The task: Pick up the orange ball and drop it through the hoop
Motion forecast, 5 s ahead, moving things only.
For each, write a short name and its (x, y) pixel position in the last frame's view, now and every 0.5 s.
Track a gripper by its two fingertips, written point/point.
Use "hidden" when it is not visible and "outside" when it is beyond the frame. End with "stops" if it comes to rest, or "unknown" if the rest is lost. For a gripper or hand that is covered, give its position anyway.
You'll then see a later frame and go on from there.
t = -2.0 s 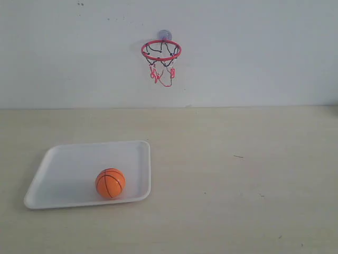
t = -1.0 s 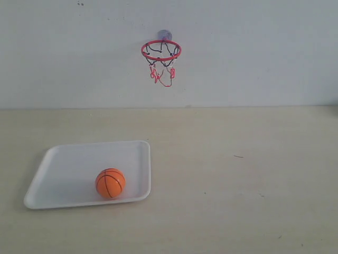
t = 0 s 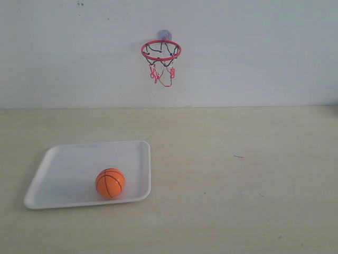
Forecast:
orange toy basketball: (110, 183) (110, 183) (110, 183) (110, 183) (110, 183) (110, 183) (110, 183) (110, 183) (103, 185) (90, 141) (132, 40)
robot's left gripper: outside (49, 85)/(51, 85) (97, 137)/(99, 138) (99, 153)/(116, 165) (96, 162)/(125, 178) (96, 178)/(124, 195) (94, 180)/(122, 198) (95, 180)/(123, 198) (96, 183)/(115, 195) (80, 136)/(96, 152) (118, 39)/(142, 45)

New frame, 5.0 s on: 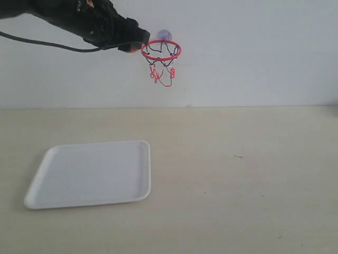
orange toy basketball: (132, 40) (121, 39) (127, 21) (133, 18) (143, 20) (153, 15) (154, 19) (154, 23) (181, 122) (182, 205) hidden
robot's left gripper: (118, 39)/(142, 45) (110, 41)/(131, 36) (126, 18)/(142, 10) (129, 27)/(143, 16) (138, 28)/(151, 16) (146, 21)/(161, 10) (147, 29)/(161, 19) (148, 32)/(165, 21) (151, 30)/(154, 29) (120, 57)/(122, 57) (111, 99)/(112, 99)

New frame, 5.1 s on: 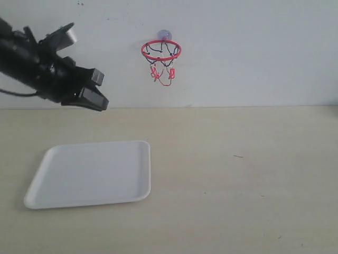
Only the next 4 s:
robot's left gripper: (104, 107)/(106, 106) (40, 146)/(43, 145) (44, 115)/(46, 114) (32, 103)/(34, 102) outside outside outside outside outside

